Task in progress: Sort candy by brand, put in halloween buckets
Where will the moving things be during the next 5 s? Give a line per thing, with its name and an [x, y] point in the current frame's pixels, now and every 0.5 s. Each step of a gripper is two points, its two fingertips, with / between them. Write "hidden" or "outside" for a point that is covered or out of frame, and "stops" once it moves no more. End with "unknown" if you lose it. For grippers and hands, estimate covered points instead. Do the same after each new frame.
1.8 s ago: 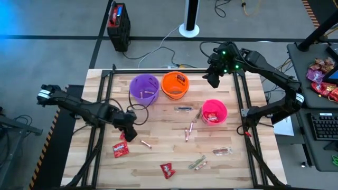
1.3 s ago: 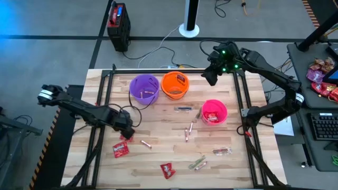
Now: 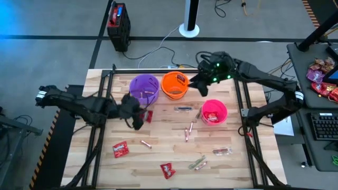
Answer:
red candy packet: [147, 116] [165, 90] [175, 92] [183, 96] [211, 111] [212, 116] stops
robot's left gripper: [146, 109]/[146, 109] [165, 85]/[165, 85] [173, 85]/[173, 85] [168, 84]/[170, 88] [163, 83]/[166, 88] [174, 96]/[174, 102] [185, 107]/[185, 112] [175, 109]/[177, 111] [184, 109]/[186, 112] [183, 107]/[185, 109] [181, 107]/[183, 111]
robot's right gripper: [188, 86]/[189, 82] [173, 92]/[174, 88] [173, 90]/[174, 89] [183, 91]/[183, 91] [217, 106]/[218, 105] [205, 101]/[207, 98] [202, 96]/[205, 93] stops

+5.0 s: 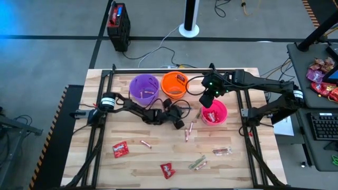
dark candy stick in clear wrapper: [184, 109] [184, 109] [183, 111] [180, 105] [177, 89] [175, 84] [172, 91] stops
robot's left gripper: [181, 107]/[183, 111] [180, 106]/[182, 110] [180, 111]/[181, 111] [181, 111]/[181, 111] [170, 83]/[170, 83] [172, 84]/[174, 85] [165, 78]/[167, 81] [157, 74]/[158, 77] [153, 72]/[154, 75] [148, 69]/[150, 72] [152, 88]/[151, 92]
robot's right gripper: [203, 97]/[205, 93] [203, 97]/[205, 93] [203, 97]/[205, 93] [203, 96]/[205, 93] [199, 91]/[202, 88] [200, 86]/[203, 83] [196, 91]/[199, 89] [186, 121]/[188, 119] [185, 137]/[188, 135] [185, 140]/[189, 137] [184, 139]/[184, 138]

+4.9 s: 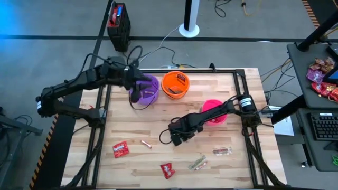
pink candy roll: [186, 136] hidden hidden [156, 105] [157, 101] [157, 101] [154, 91] hidden [148, 94] stops
robot's left gripper: [153, 81]/[153, 85] [150, 101]/[148, 104] [153, 103]/[151, 106] [155, 100]/[152, 105] [158, 99]/[157, 102] [158, 99]/[158, 100] [154, 85]/[154, 86] [141, 83]/[142, 84] [139, 80]/[141, 82] [136, 93]/[140, 96] [127, 138]/[130, 142]
robot's right gripper: [185, 139]/[185, 139] [173, 130]/[173, 129] [158, 114]/[158, 114] [157, 106]/[157, 106] [157, 105]/[157, 105] [156, 105]/[157, 103] [160, 98]/[163, 93] [175, 94]/[178, 89] [182, 96]/[184, 90] [185, 97]/[187, 91] [187, 97]/[188, 90]

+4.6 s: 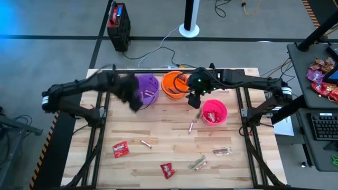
red candy packet: [120, 149] [120, 149] [120, 149] [121, 149] [121, 150] [123, 151] [123, 151] [122, 150] [127, 144] [144, 113] [162, 89]
robot's left gripper: [135, 103]/[139, 106] [124, 142]/[127, 146] [123, 143]/[126, 148] [124, 144]/[126, 147] [128, 146]/[128, 146] [127, 150]/[127, 152] [124, 146]/[124, 152] [123, 146]/[123, 148] [127, 145]/[127, 145] [146, 105]/[146, 105] [163, 86]/[163, 86]
robot's right gripper: [186, 97]/[188, 90] [186, 97]/[188, 90] [184, 96]/[186, 90] [183, 96]/[185, 90] [183, 95]/[185, 90] [183, 95]/[186, 89] [183, 95]/[186, 90] [183, 95]/[186, 89] [183, 95]/[186, 89] [178, 95]/[180, 90] [172, 91]/[175, 87]

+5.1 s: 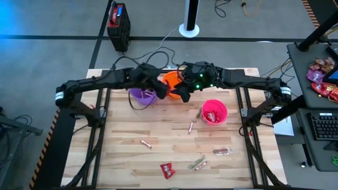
red candy packet: [165, 88] [171, 85] [176, 82] [180, 86] [198, 99] [214, 110] [213, 112] [212, 115] stops
robot's left gripper: [166, 85]/[166, 85] [173, 84]/[173, 84] [174, 85]/[174, 85] [172, 83]/[175, 87] [167, 81]/[170, 87] [155, 90]/[157, 96] [154, 94]/[155, 101] [153, 93]/[155, 99] [153, 81]/[156, 87] [148, 74]/[151, 80] [154, 91]/[155, 98]
robot's right gripper: [172, 91]/[174, 87] [174, 90]/[177, 86] [174, 89]/[174, 88] [179, 90]/[179, 90] [200, 101]/[200, 101] [218, 107]/[220, 106] [208, 108]/[209, 105] [195, 125]/[193, 120] [192, 131]/[189, 128] [189, 130]/[189, 129] [178, 119]/[178, 118]

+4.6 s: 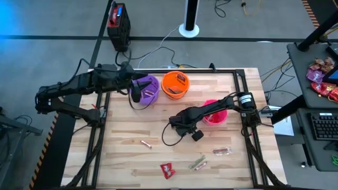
pink candy roll: hidden hidden hidden [173, 93] [174, 91] [156, 87] hidden [148, 94] stops
robot's left gripper: [148, 75]/[151, 81] [156, 94]/[156, 101] [167, 96]/[167, 102] [179, 96]/[179, 101] [179, 97]/[179, 98] [160, 92]/[160, 92] [145, 85]/[145, 85] [142, 89]/[143, 90] [137, 96]/[138, 100] [136, 116]/[135, 121] [135, 135]/[133, 141]
robot's right gripper: [188, 130]/[188, 129] [176, 113]/[176, 113] [173, 95]/[172, 95] [173, 94]/[173, 93] [176, 91]/[176, 87] [184, 85]/[185, 80] [184, 78]/[187, 73] [188, 76]/[191, 73] [187, 76]/[191, 72] [189, 80]/[191, 76] [196, 84]/[197, 80]

